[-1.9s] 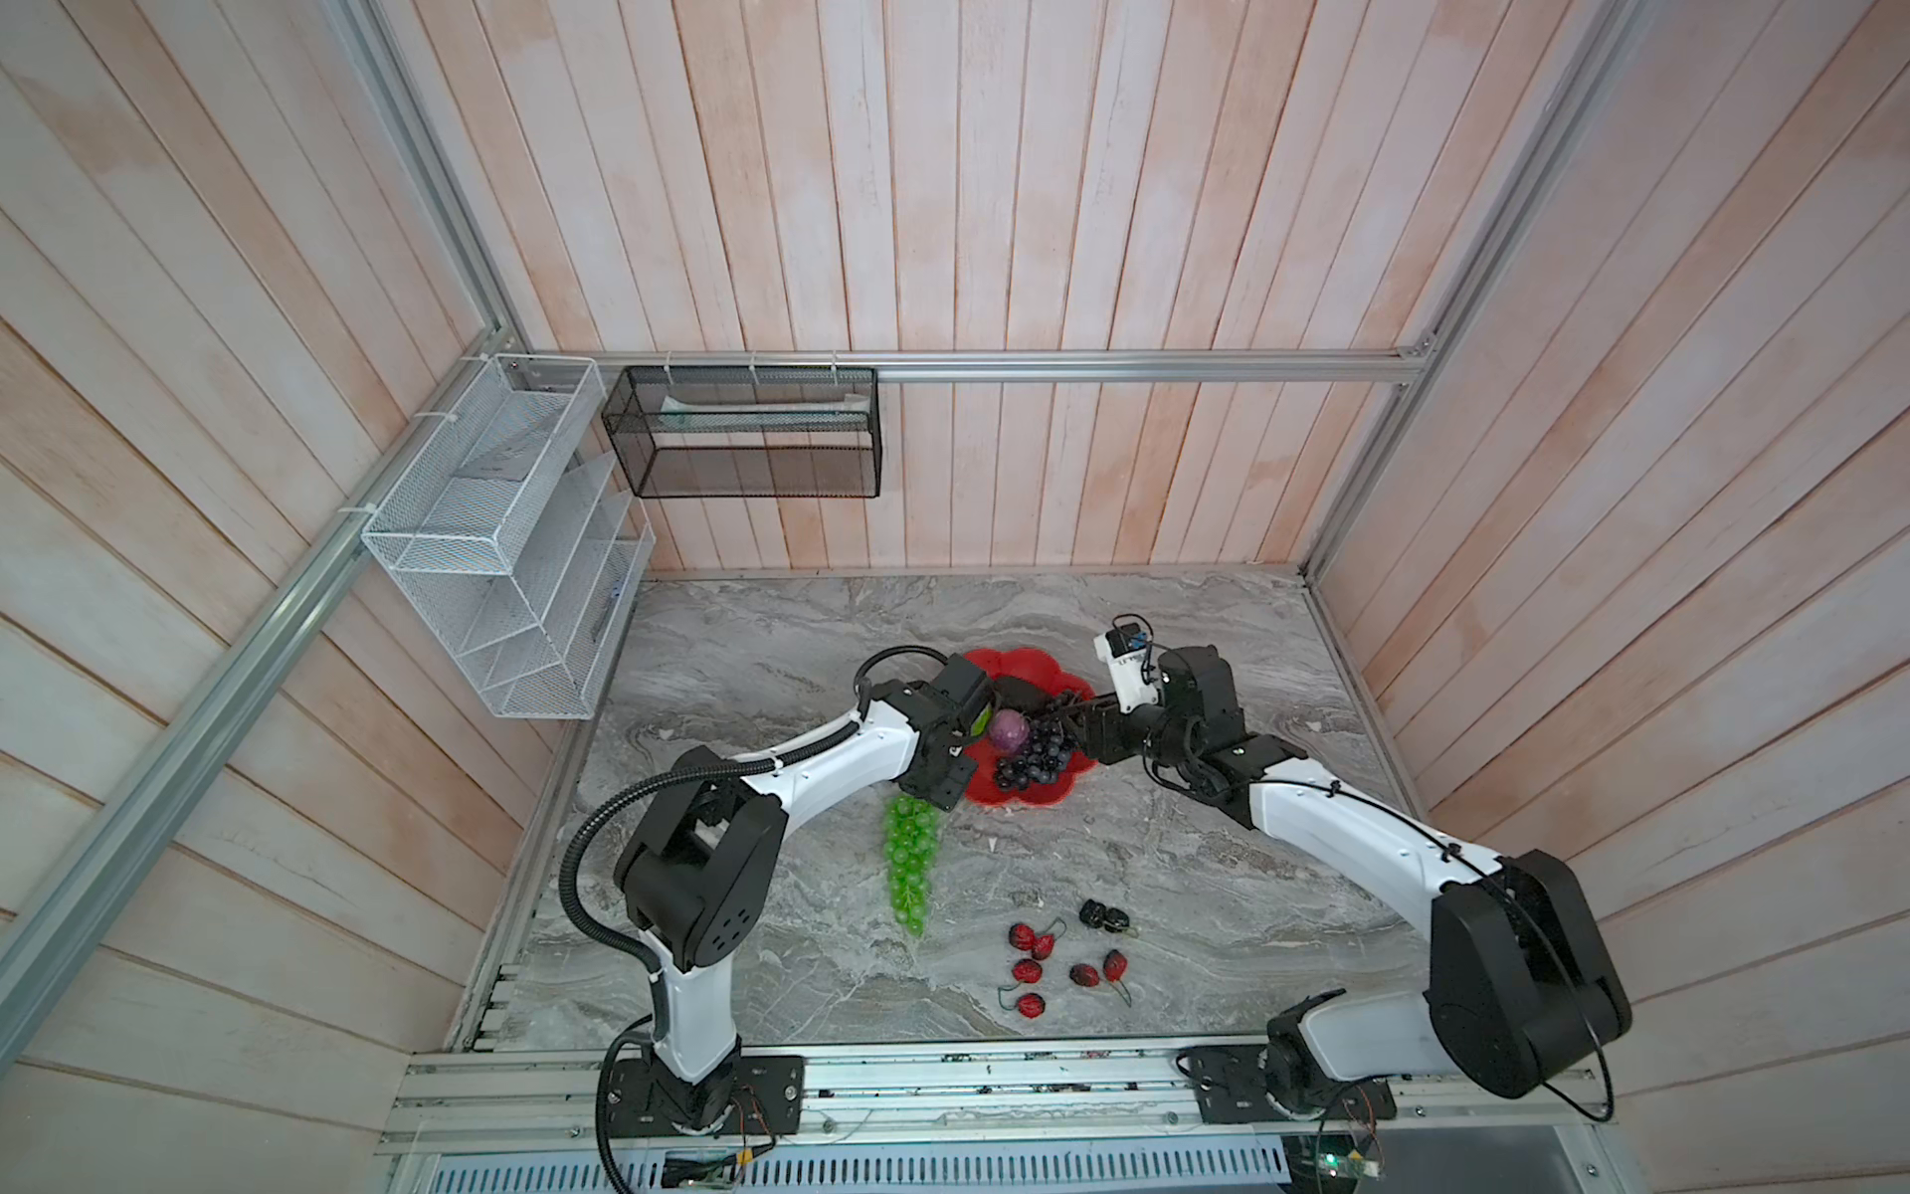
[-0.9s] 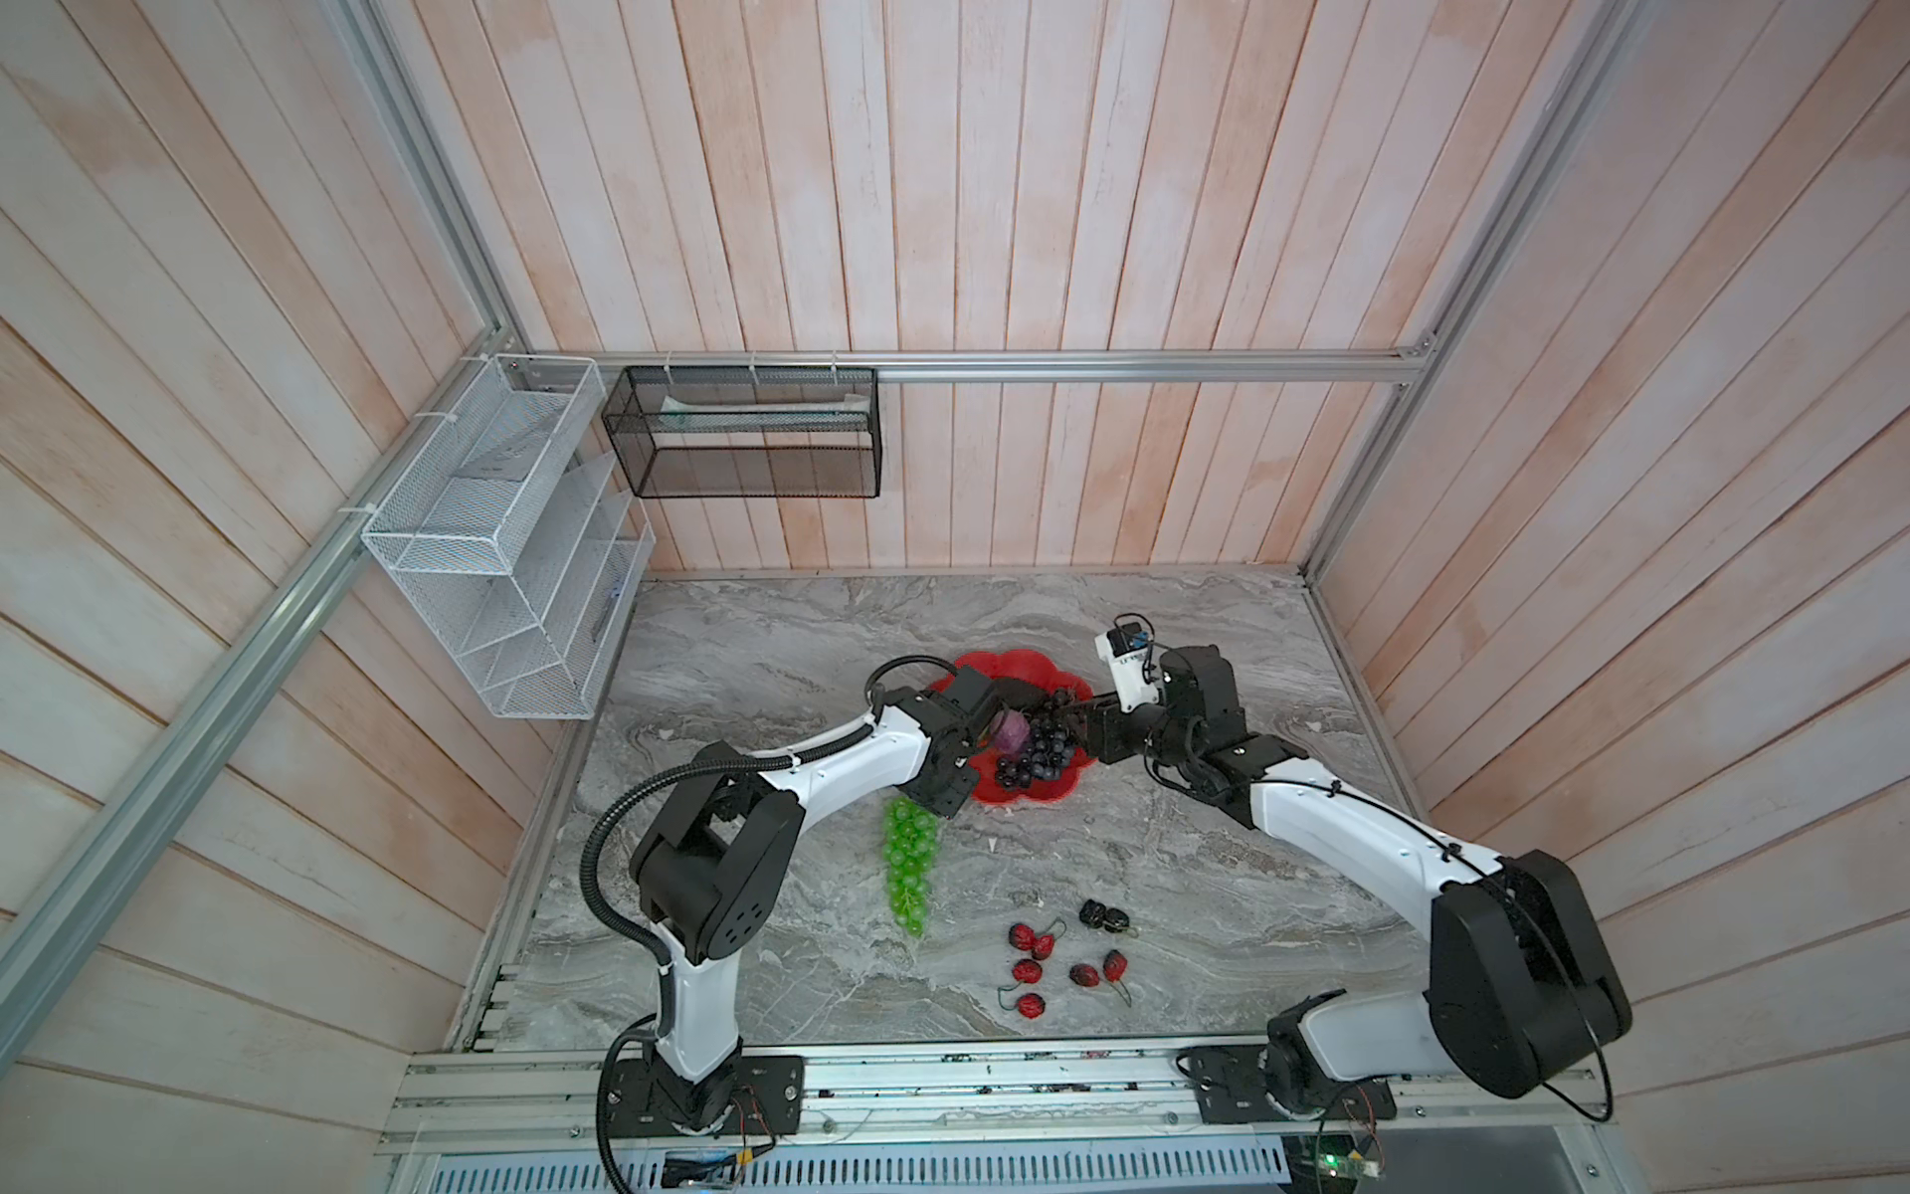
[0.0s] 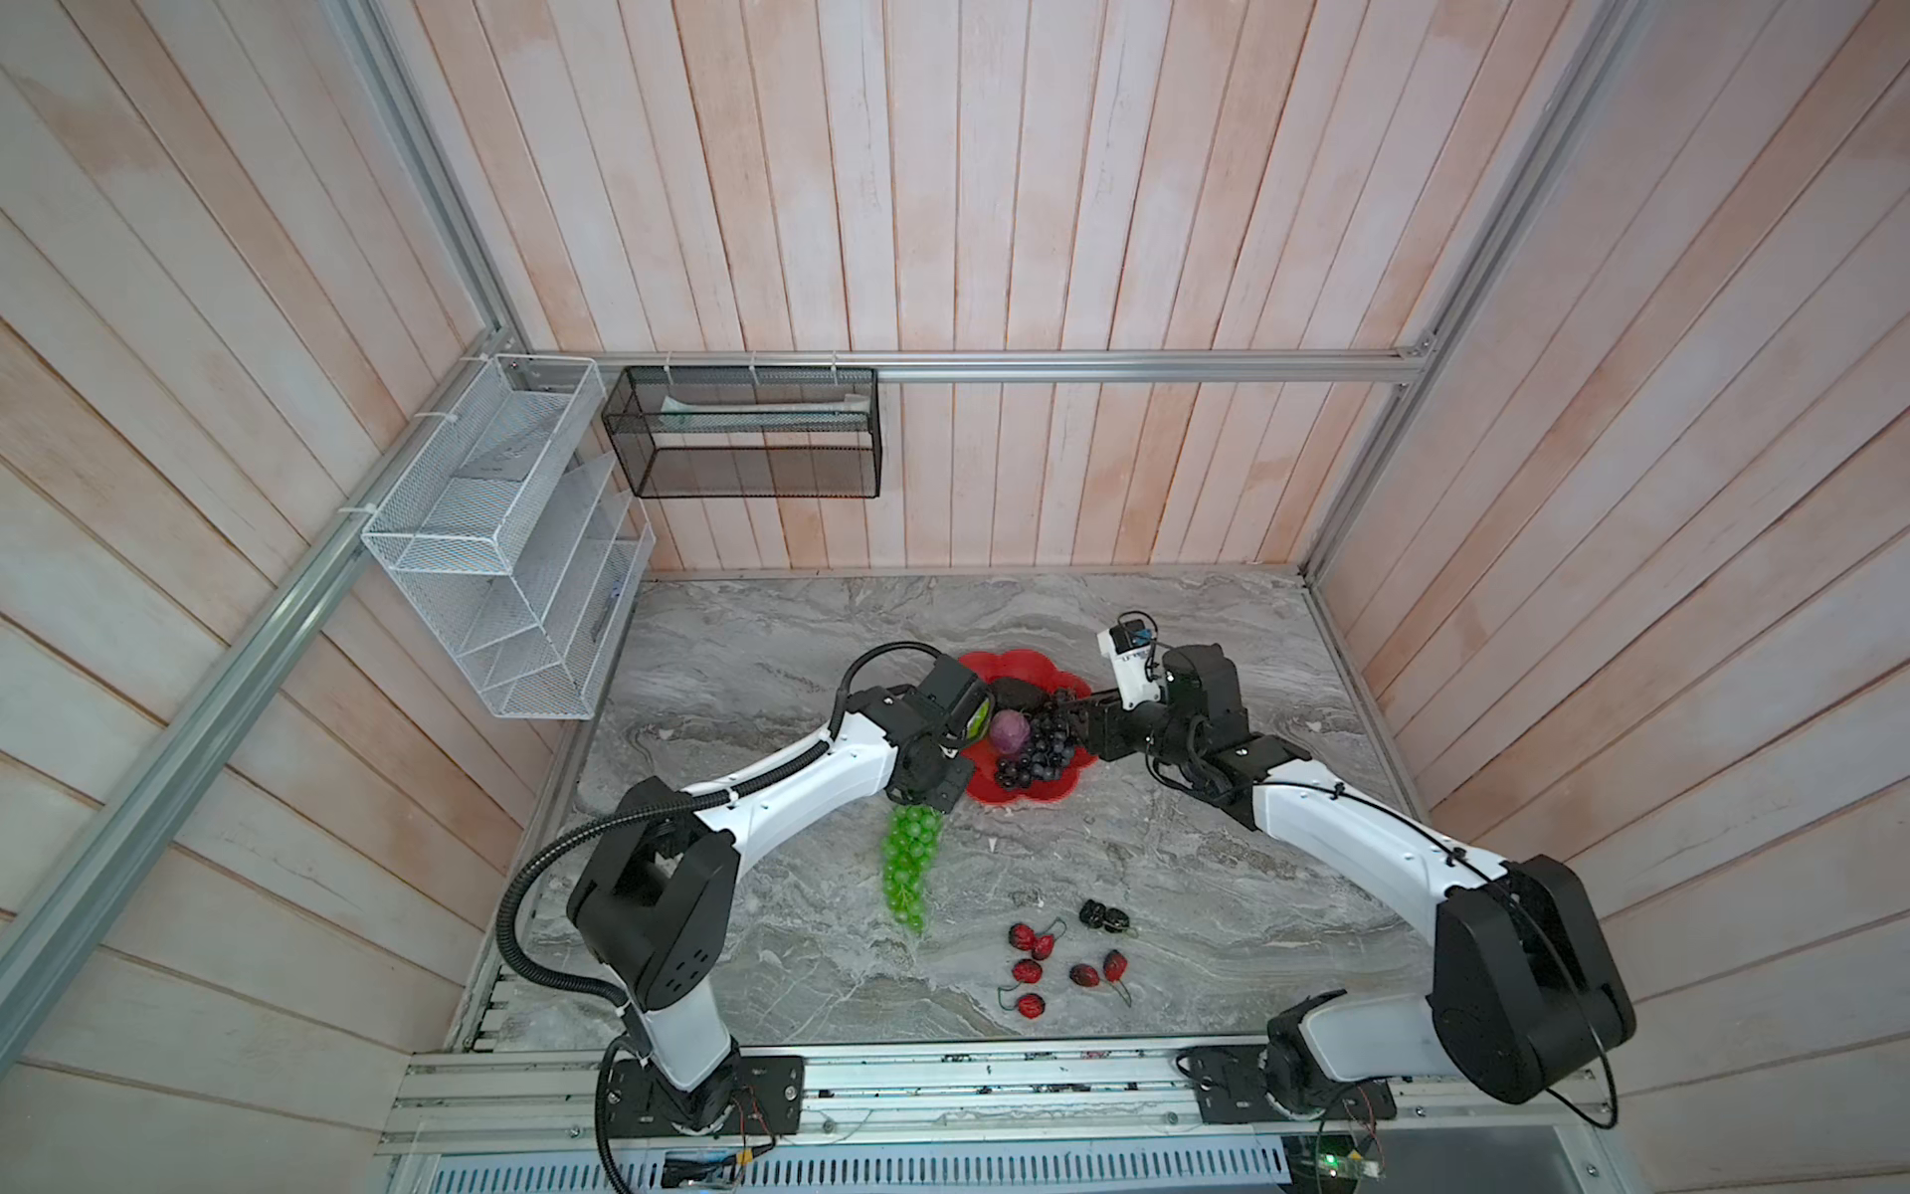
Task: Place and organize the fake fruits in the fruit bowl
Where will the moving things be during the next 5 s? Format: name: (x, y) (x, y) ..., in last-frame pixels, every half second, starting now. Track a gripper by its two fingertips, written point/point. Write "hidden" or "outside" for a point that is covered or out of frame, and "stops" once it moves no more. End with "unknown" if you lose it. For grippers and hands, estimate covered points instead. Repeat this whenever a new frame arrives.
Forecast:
green grape bunch: (910, 860) (934, 843) (1009, 768) (1077, 704) (1079, 711) (1042, 734) (1025, 753) (1006, 764) (991, 764) stops
left gripper: (907, 803)/(928, 812) (950, 789)/(954, 800) (1025, 715)/(1022, 726) (1089, 651)/(1083, 663) (1086, 661)/(1080, 673) (1038, 690)/(1036, 701) (1007, 704)/(1004, 716) (976, 716)/(973, 728) (958, 721)/(955, 733) stops
right gripper: (1068, 707)/(1074, 737) (1080, 700)/(1089, 740) (1103, 697)/(1120, 742) (1124, 696)/(1147, 743) (1125, 700)/(1147, 747) (1107, 707)/(1131, 752) (1068, 719)/(1083, 756) (1036, 733)/(1049, 764) (1018, 746)/(1037, 776) (995, 748)/(1018, 778) (989, 728)/(1009, 762)

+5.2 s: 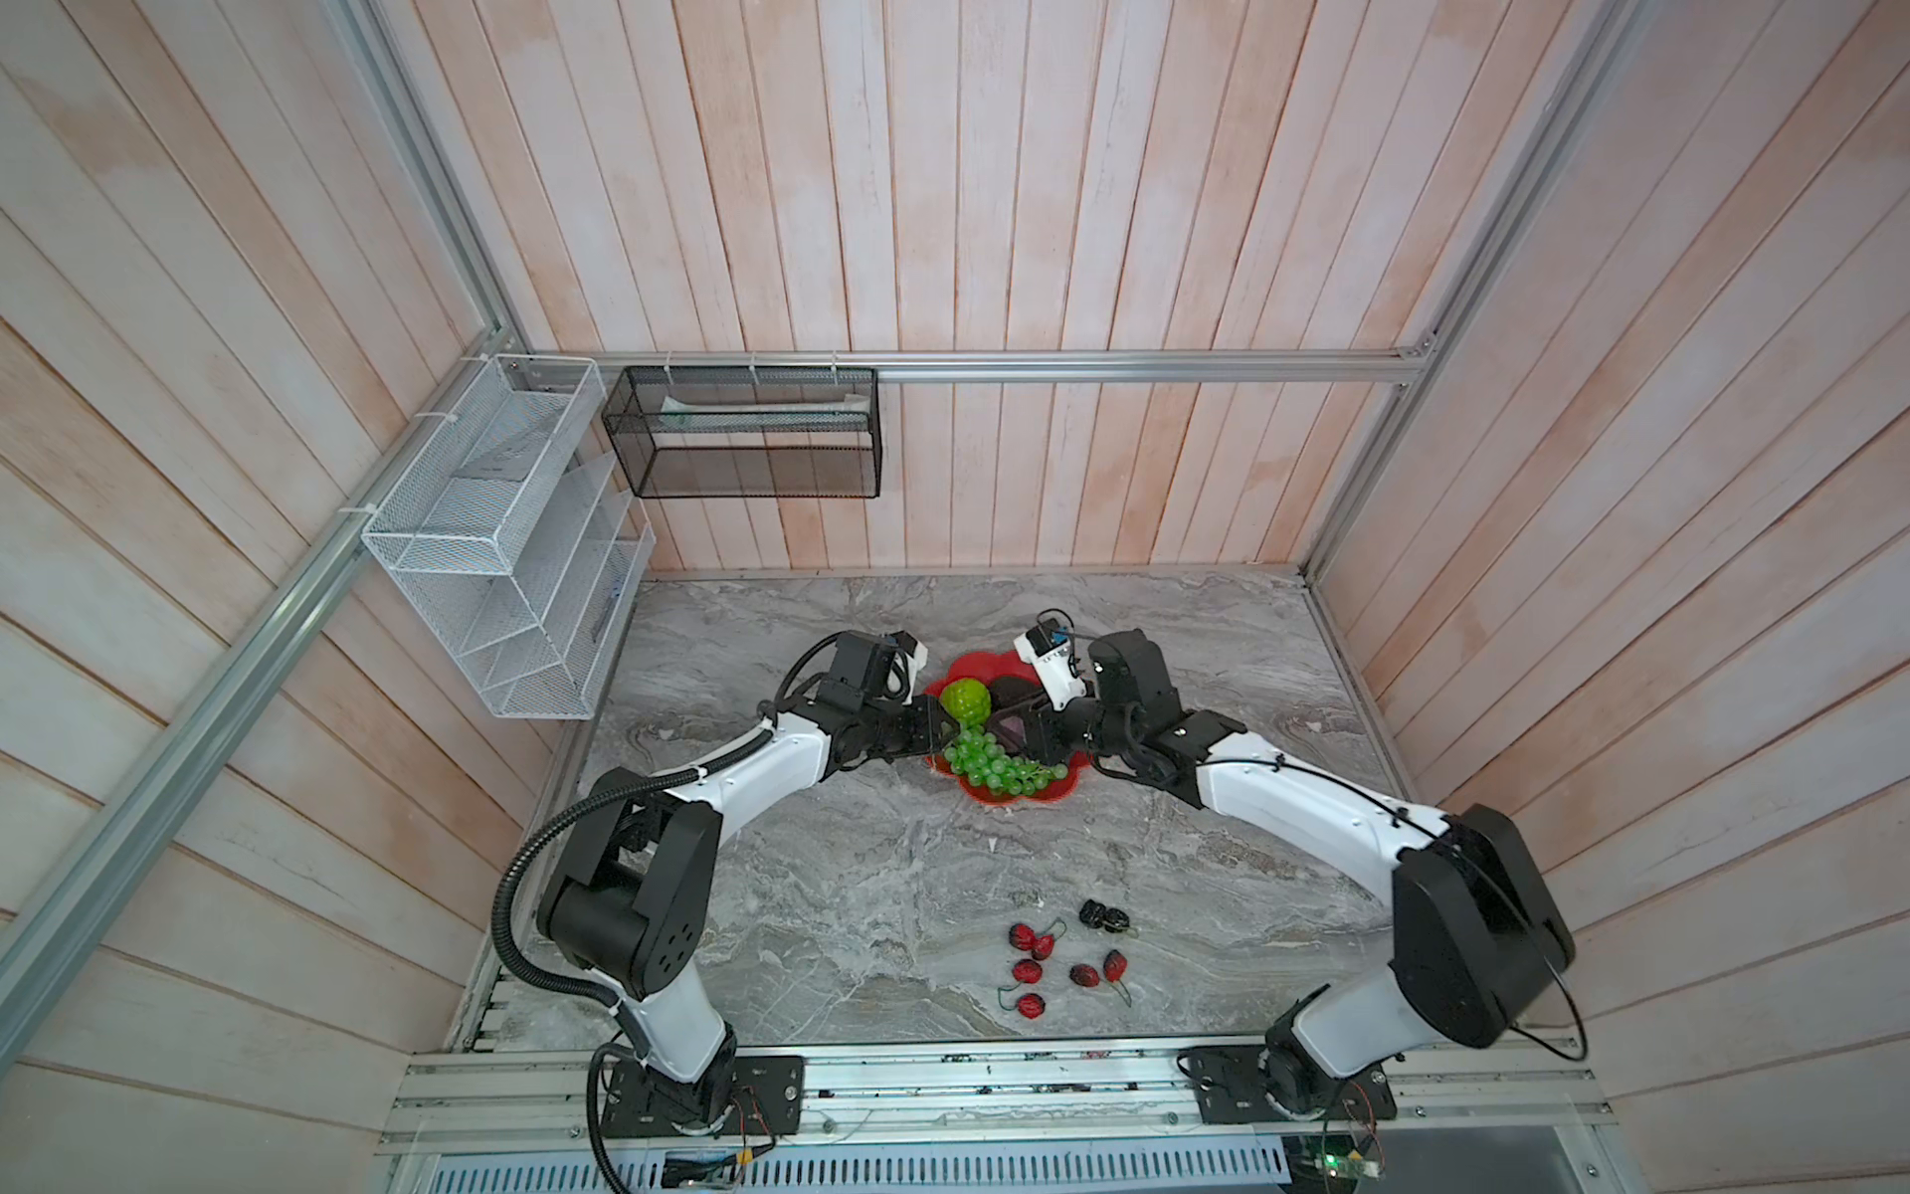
dark cherry pair: (1104, 916) (1104, 916) (1103, 916) (1102, 916) (1104, 913) (1125, 890) (1120, 848) (1099, 794) (1070, 729) (1061, 731) (1053, 733)
left gripper: (949, 722)/(946, 737) (949, 734)/(946, 752) (946, 747)/(943, 768) (942, 759)/(939, 784) (940, 764)/(937, 791) (953, 744)/(950, 773) (957, 731)/(952, 761) (948, 738)/(945, 768) (934, 752)/(931, 782) stops
right gripper: (994, 716)/(1012, 752) (1074, 836)/(1101, 875) (1092, 867)/(1111, 900) (1110, 898)/(1121, 926) (1125, 925)/(1128, 940) (1135, 903)/(1135, 918) (1133, 857)/(1135, 869) (1116, 801)/(1119, 813) (1090, 729)/(1093, 742) (1078, 719)/(1084, 733) (1067, 708)/(1074, 725)

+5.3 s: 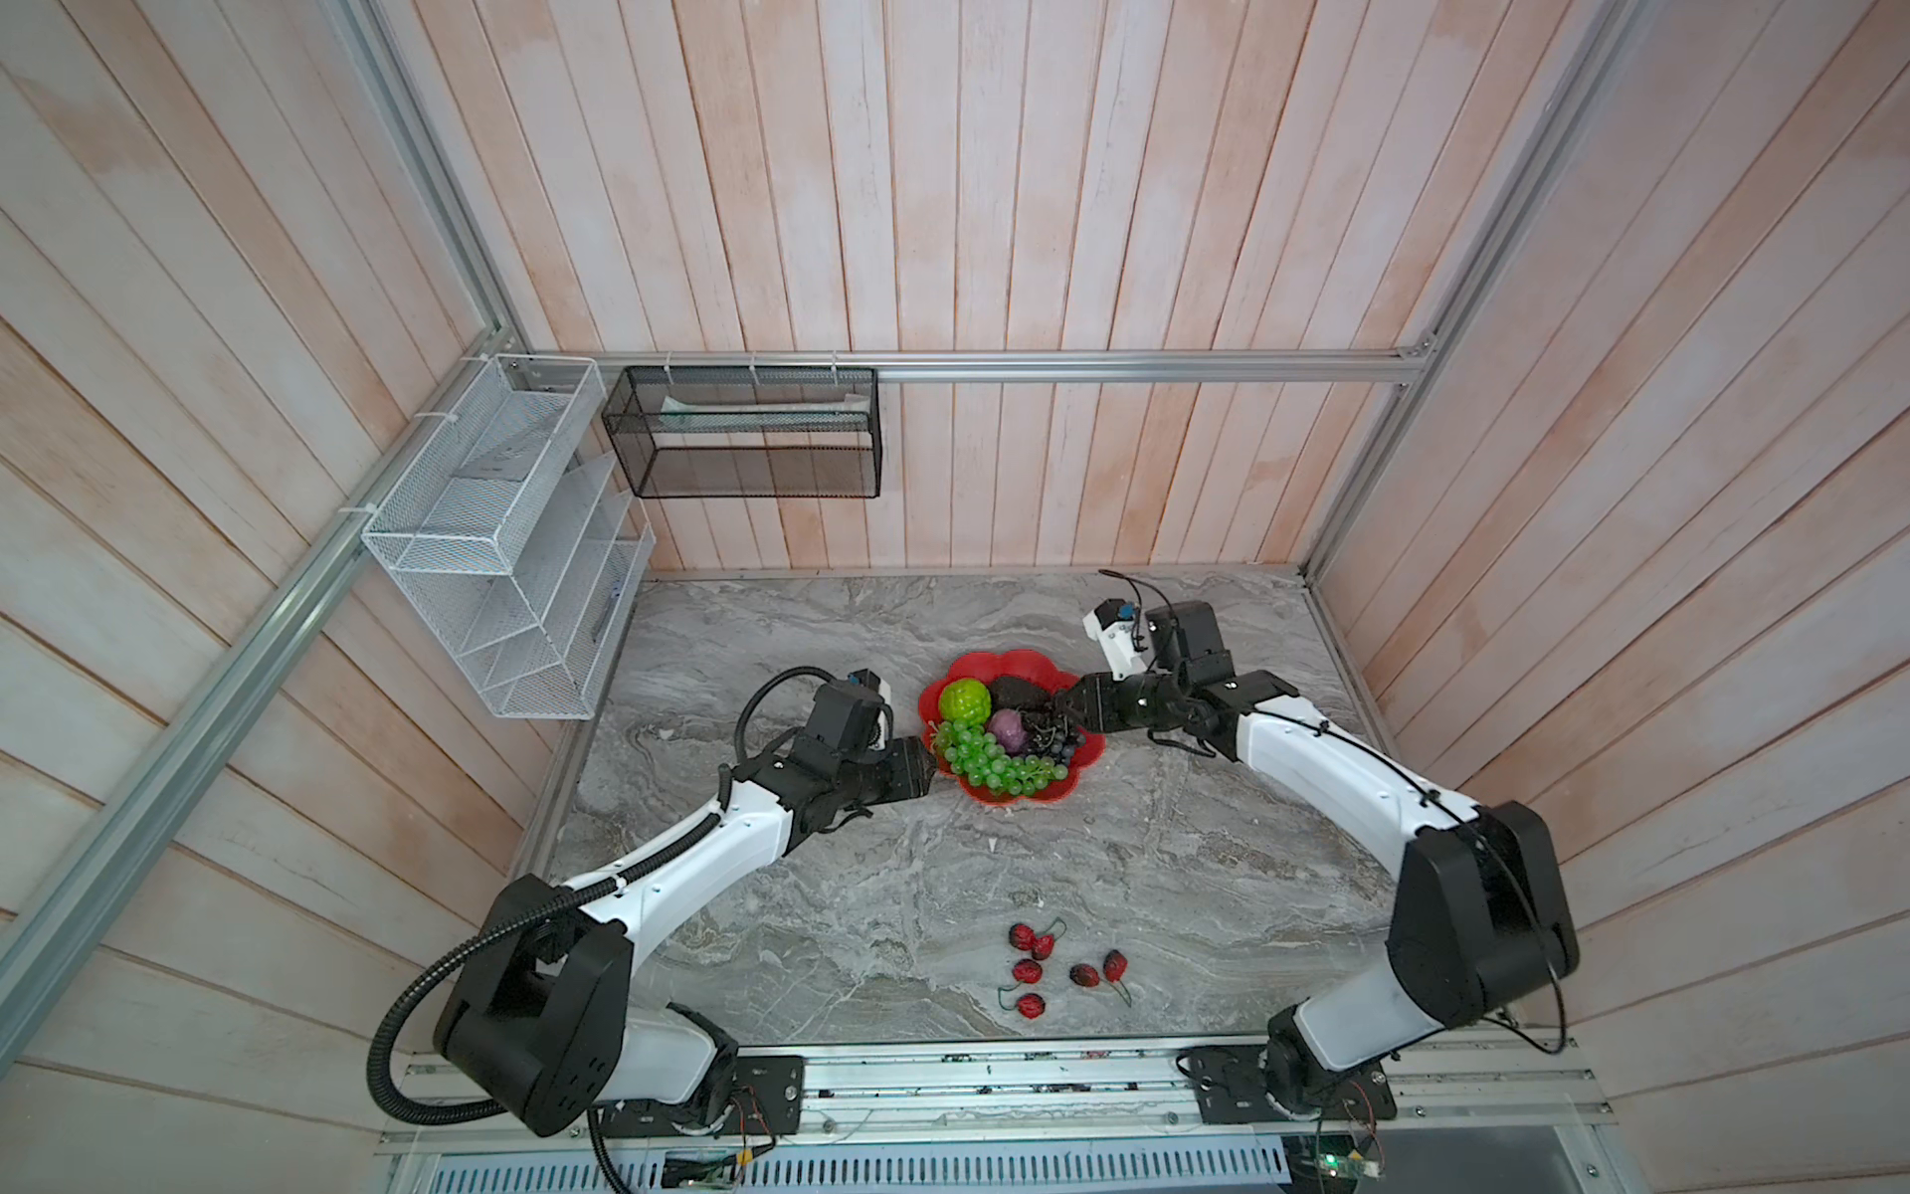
red cherry pair: (1027, 988) (1027, 988) (1027, 988) (1027, 988) (1027, 988) (1022, 983) (1021, 903) (1021, 804) (1017, 733) stops
left gripper: (931, 755)/(928, 785) (947, 773)/(942, 803) (996, 898)/(984, 930) (1016, 980)/(1004, 1010) (1015, 977)/(1003, 1005) (1005, 981)/(998, 996) (1005, 899)/(1000, 912) (1007, 795)/(1003, 810) (1005, 719)/(1002, 734) (998, 718)/(995, 742) (979, 740)/(973, 773)
right gripper: (1059, 701)/(1068, 719) (1074, 810)/(1096, 847) (1067, 869)/(1092, 909) (1071, 862)/(1094, 904) (1074, 860)/(1098, 901) (1074, 857)/(1098, 901) (1078, 849)/(1104, 892) (1083, 840)/(1111, 880) (1086, 835)/(1116, 873) (1080, 848)/(1112, 886) (1065, 890)/(1098, 922)

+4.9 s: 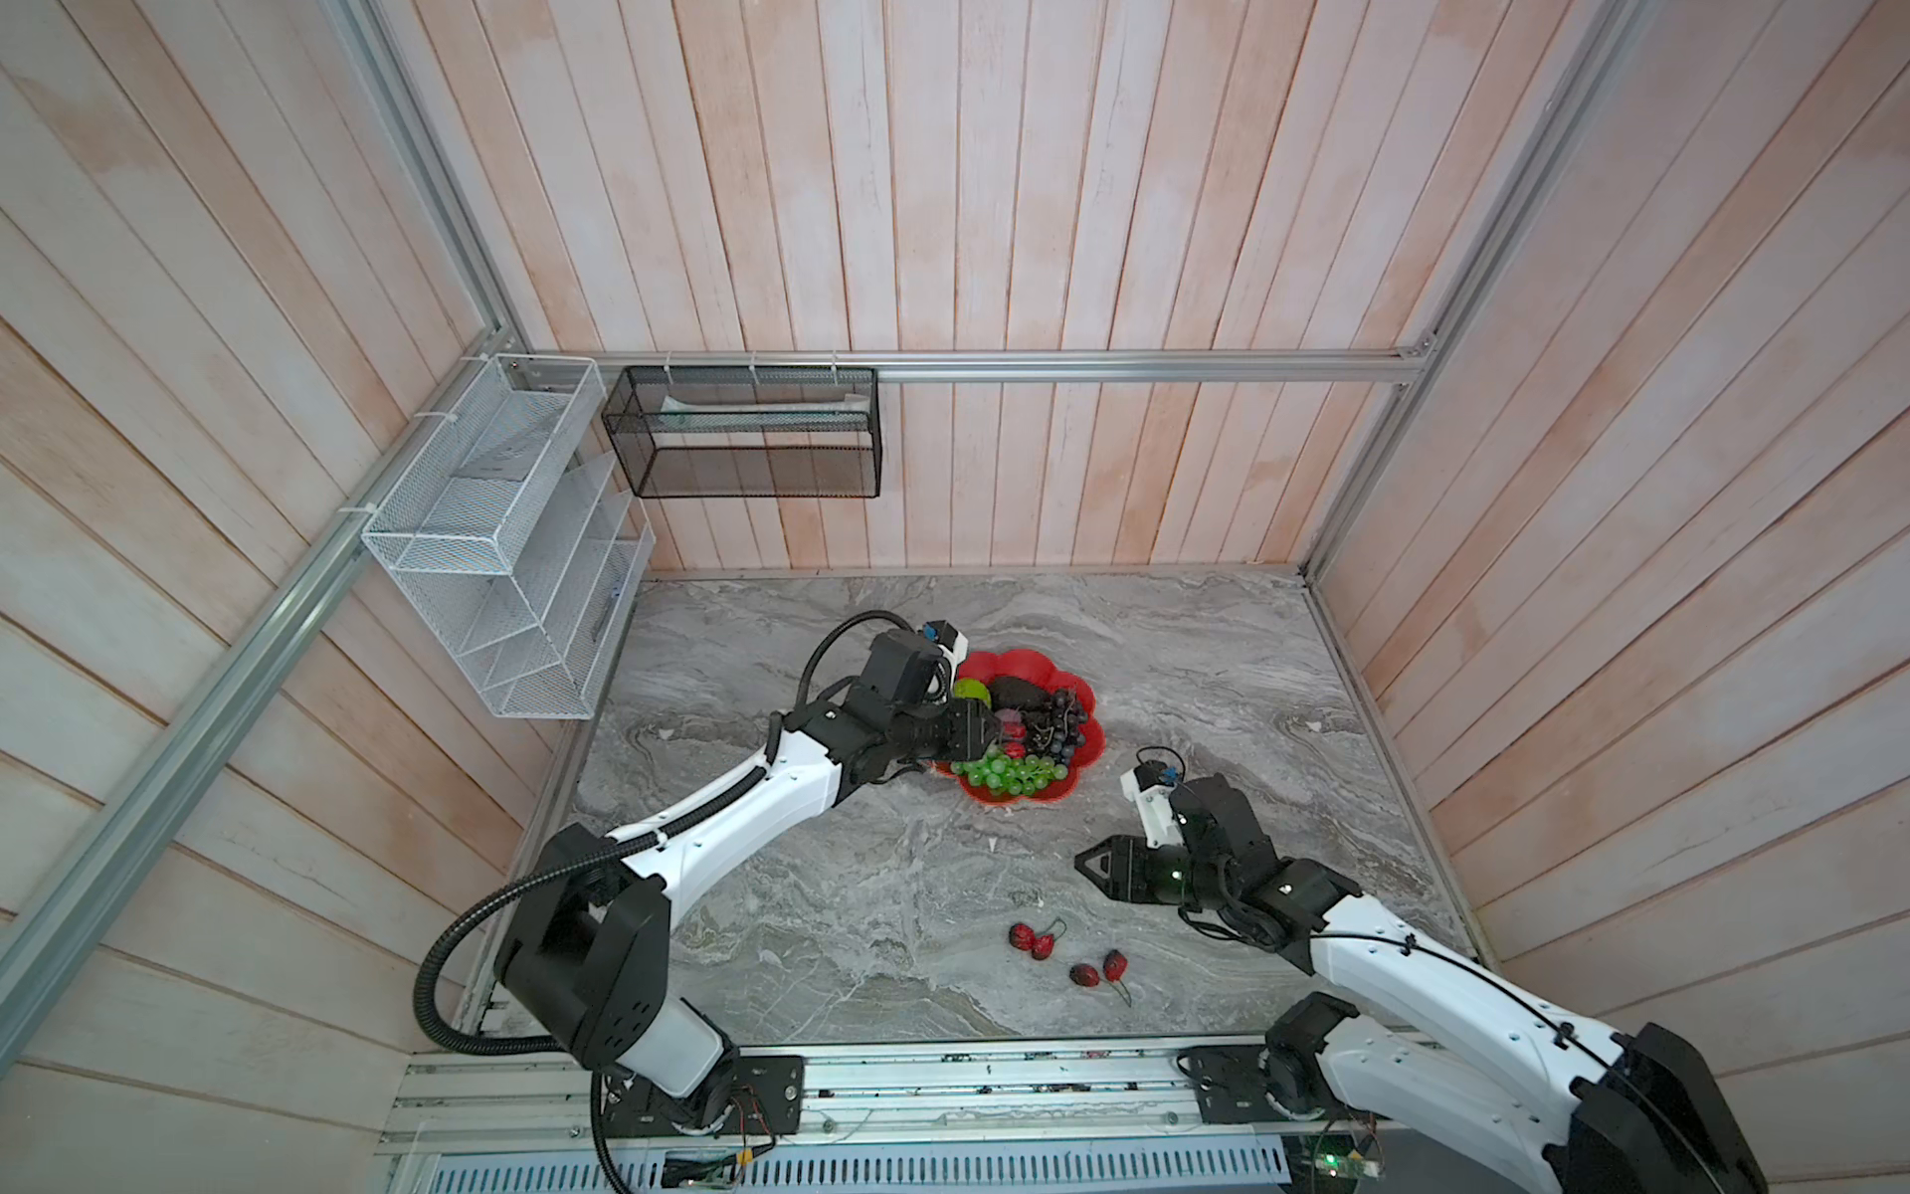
red cherry pair: (1033, 940) (1033, 940) (1031, 940) (1034, 947) (1044, 924) (1064, 861) (1055, 797) (1027, 744) (1019, 724) stops
left gripper: (994, 716)/(991, 749) (959, 753)/(953, 786) (949, 762)/(943, 794) (948, 764)/(942, 797) (949, 766)/(943, 797) (933, 769)/(929, 799) (908, 788)/(908, 818) (888, 814)/(891, 845) stops
right gripper: (1074, 860)/(1107, 895) (1052, 925)/(1081, 946) (1039, 927)/(1061, 945) (1034, 921)/(1049, 934) (1043, 892)/(1053, 903) (1064, 830)/(1073, 842) (1056, 768)/(1065, 780) (1030, 717)/(1039, 729) (1022, 697)/(1028, 709) (1032, 701)/(1038, 714) (1037, 696)/(1043, 717)

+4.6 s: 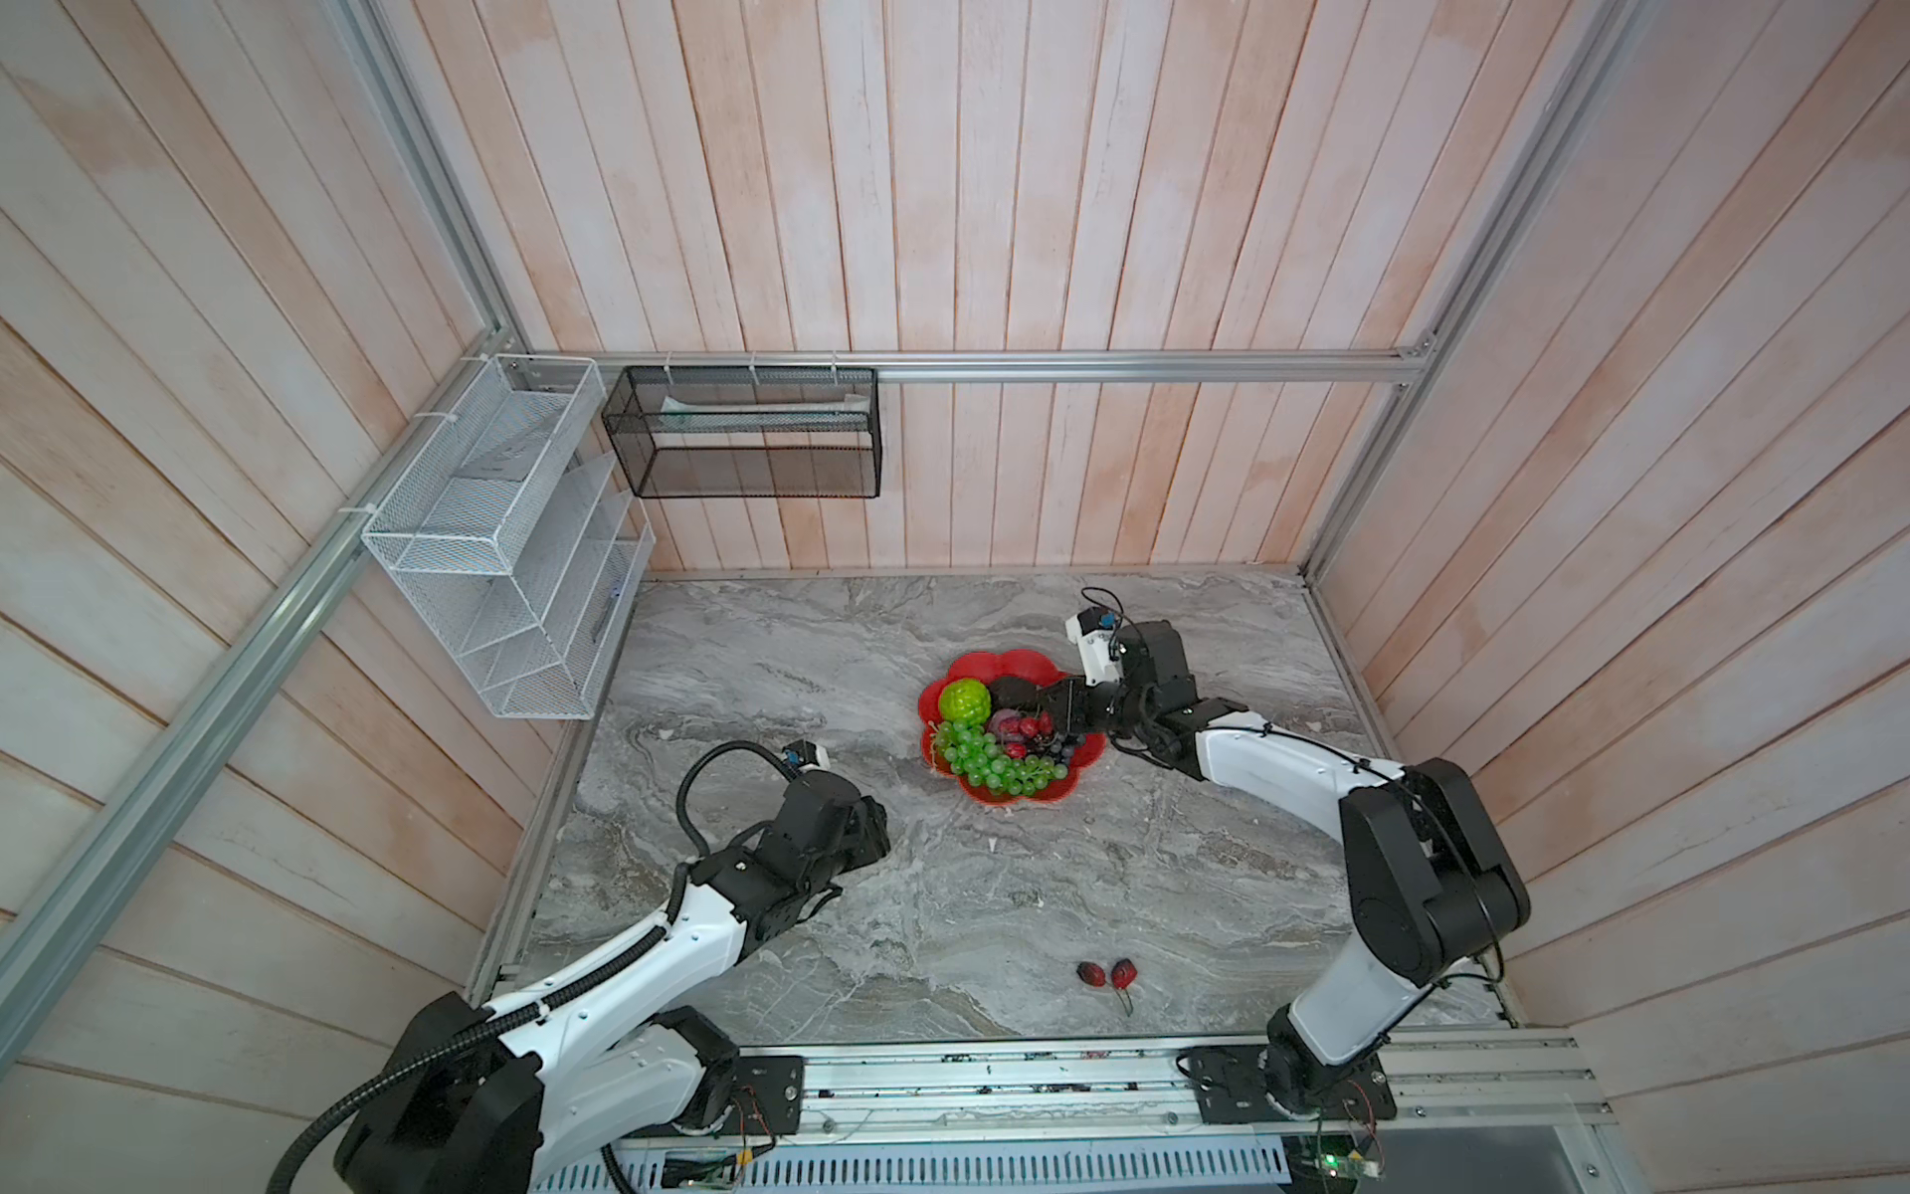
red strawberry pair: (1107, 973) (1107, 973) (1107, 973) (1107, 973) (1107, 973) hidden hidden hidden hidden (1058, 768) (1039, 735)
left gripper: (880, 818)/(883, 851) (882, 814)/(886, 846) (891, 807)/(894, 839) (910, 799)/(909, 834) (927, 785)/(922, 823) (927, 779)/(921, 820) (925, 779)/(919, 821) (925, 779)/(919, 821) (922, 779)/(917, 821) stops
right gripper: (1036, 696)/(1042, 710) (1038, 696)/(1044, 719) (1037, 683)/(1046, 713) (1055, 739)/(1074, 774) (1078, 869)/(1096, 902) (1085, 960)/(1104, 997) (1086, 982)/(1107, 1021) (1089, 985)/(1102, 1008) (1077, 893)/(1085, 911) (1053, 785)/(1059, 800) (1045, 742)/(1052, 755)

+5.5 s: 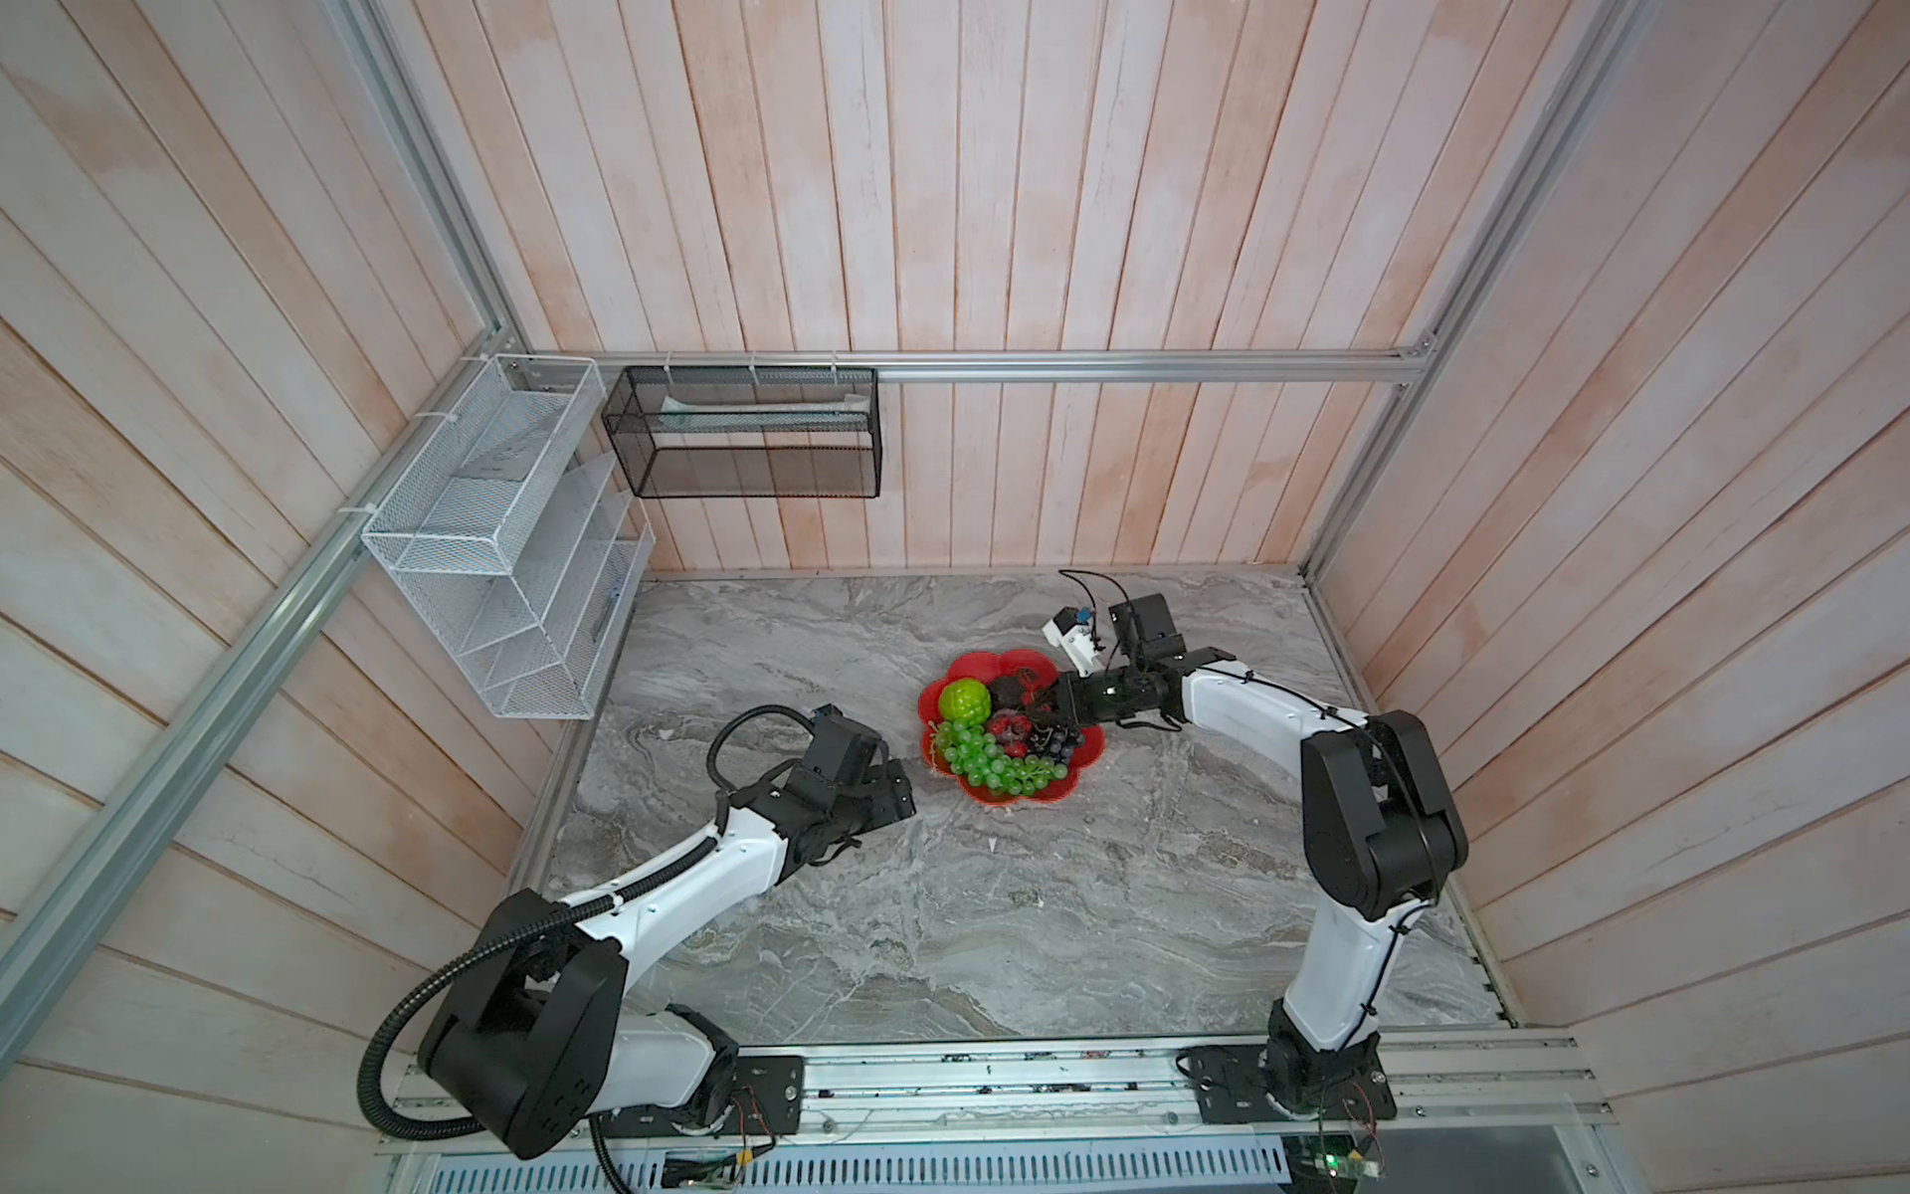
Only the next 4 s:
left gripper: (904, 773)/(910, 812) (903, 773)/(909, 812) (901, 774)/(907, 813) (896, 780)/(902, 821) (890, 780)/(896, 825) (873, 739)/(880, 785) (826, 690)/(837, 740) (775, 752)/(788, 806) (771, 729)/(785, 787)
right gripper: (1038, 701)/(1045, 713) (1031, 713)/(1039, 725) (1022, 725)/(1032, 737) (1012, 729)/(1026, 741) (999, 724)/(1022, 742) (1029, 678)/(1056, 712) (1129, 656)/(1140, 704) (1225, 712)/(1216, 766) (1215, 727)/(1208, 783)

